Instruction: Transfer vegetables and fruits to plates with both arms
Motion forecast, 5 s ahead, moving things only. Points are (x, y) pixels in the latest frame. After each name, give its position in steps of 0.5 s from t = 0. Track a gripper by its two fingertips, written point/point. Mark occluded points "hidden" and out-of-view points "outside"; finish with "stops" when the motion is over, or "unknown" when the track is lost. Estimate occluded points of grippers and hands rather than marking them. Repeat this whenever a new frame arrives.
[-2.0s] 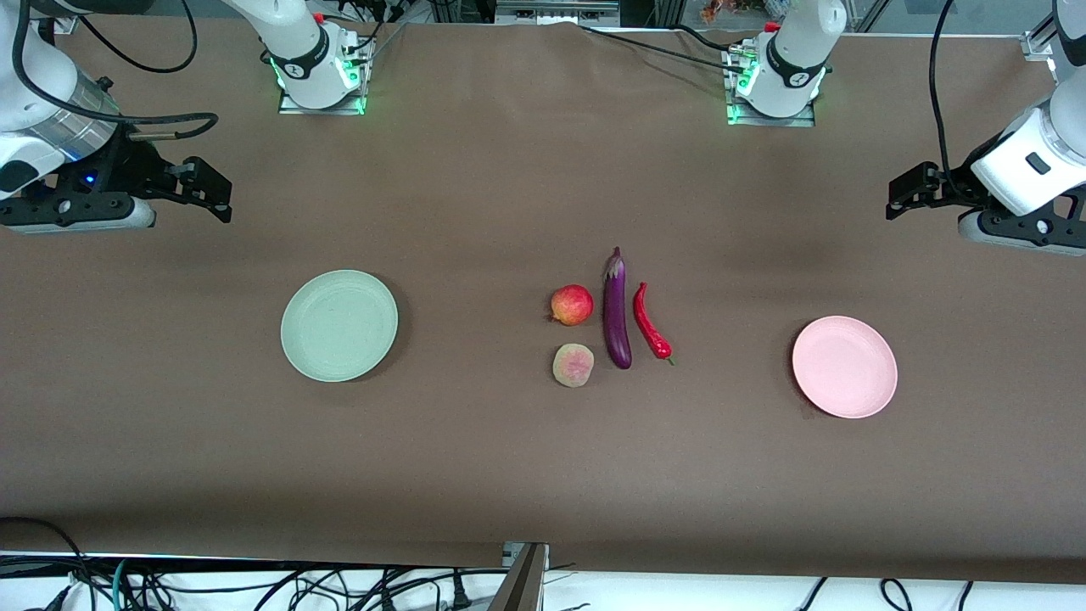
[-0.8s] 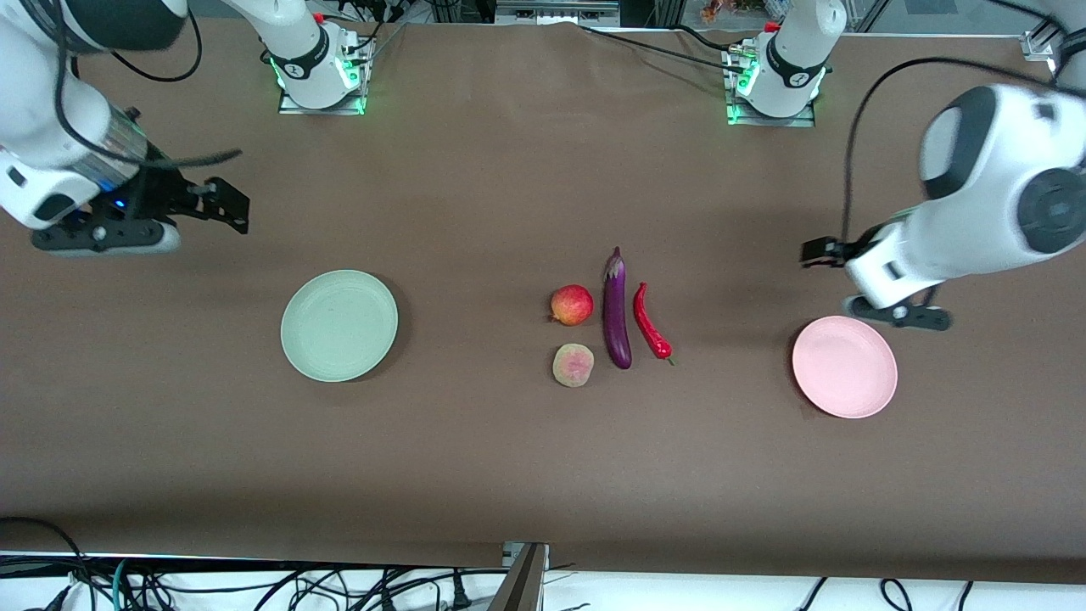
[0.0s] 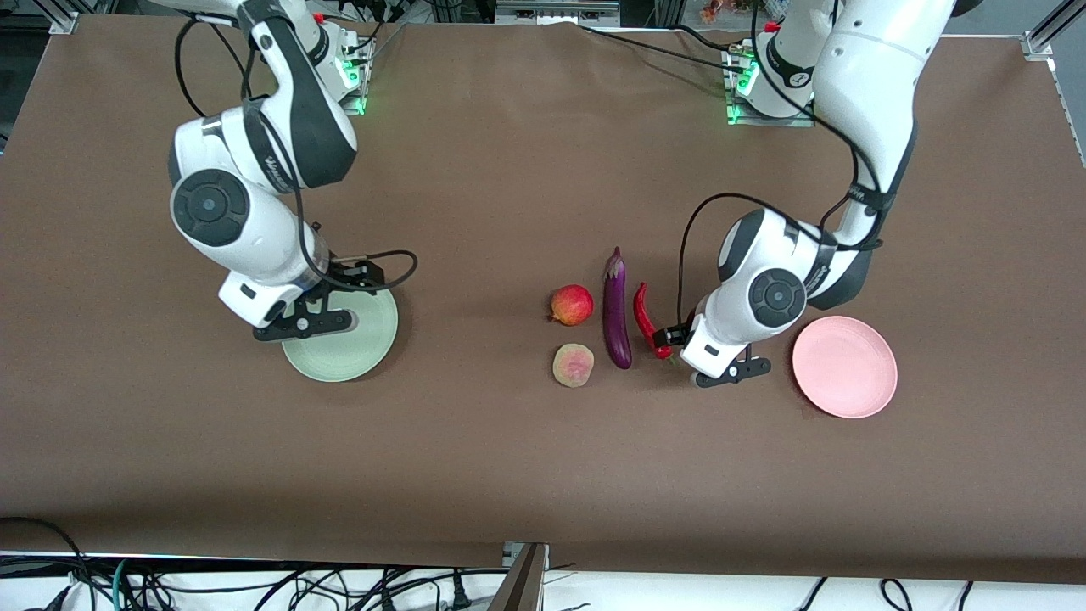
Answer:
red pomegranate: (572, 305) (572, 305) (572, 305) (572, 305) (572, 305) (572, 305) (534, 319) (444, 330) (356, 326) (329, 321) (316, 321)
purple eggplant: (616, 311) (616, 311) (616, 311) (616, 311) (616, 311) (616, 311) (616, 311) (616, 311) (617, 310) (638, 311) (744, 326)
red chili pepper: (650, 324) (650, 324) (669, 323) (781, 340) (836, 348) (822, 356) hidden (821, 356) (821, 356) (821, 356) hidden
robot's left gripper: (662, 341)/(705, 331) (653, 347)/(679, 339) (659, 347)/(670, 344) (774, 363)/(786, 362) (825, 364)/(839, 366) (801, 364)/(844, 369) (736, 345)/(781, 350) (641, 327)/(686, 329) (600, 321)/(640, 319) (621, 327)/(639, 325) (722, 339)/(741, 338)
robot's right gripper: (317, 299)/(372, 292) (414, 321)/(464, 322) (491, 314)/(537, 324) (541, 302)/(582, 317) (553, 296)/(592, 312) (555, 301)/(588, 314) (523, 308)/(560, 320) (416, 329)/(457, 332) (331, 329)/(372, 326) (304, 323)/(347, 317) (356, 318)/(403, 322)

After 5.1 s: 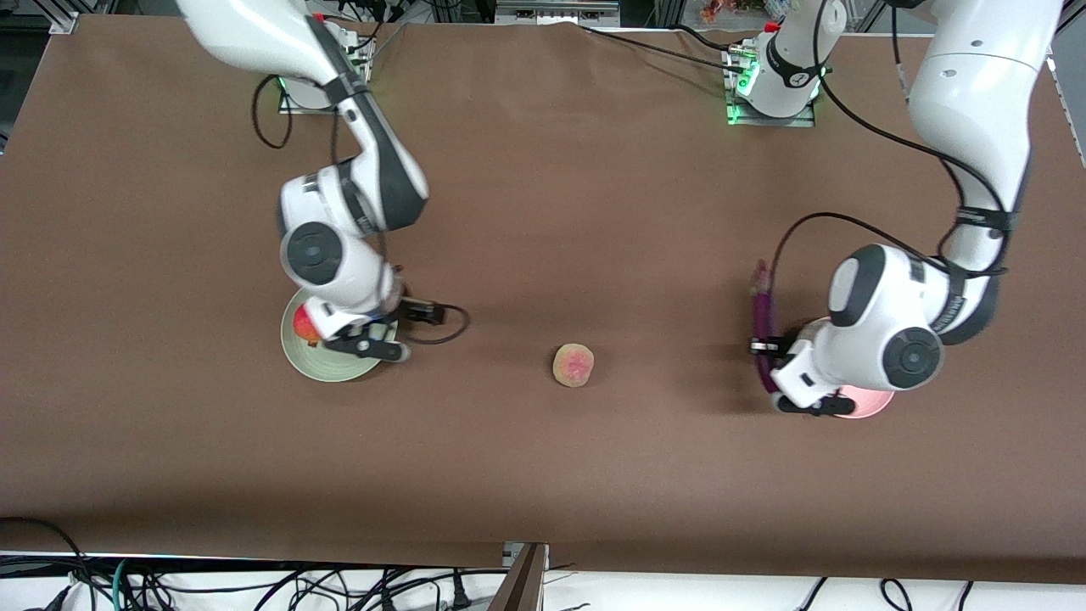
pale pink peach: (574, 365) (574, 365) (574, 365) (572, 367) (571, 367) (548, 368) (428, 342) (362, 320) stops
purple eggplant: (764, 329) (867, 337) (856, 352) (842, 346) stops
robot's left gripper: (748, 344)/(768, 345) (853, 356)/(874, 362) (848, 365)/(878, 375) (832, 367)/(881, 383) (858, 342)/(916, 359) (924, 318)/(997, 327) (922, 252)/(987, 255) (896, 220)/(965, 224) stops
robot's right gripper: (383, 314)/(429, 321) (499, 328)/(542, 343) (535, 351)/(577, 362) (552, 354)/(594, 363) (555, 360)/(594, 367) (538, 368)/(573, 372) (400, 365)/(438, 361) (342, 323)/(378, 317) (330, 327)/(376, 320) (290, 316)/(342, 308) (204, 226)/(265, 217)

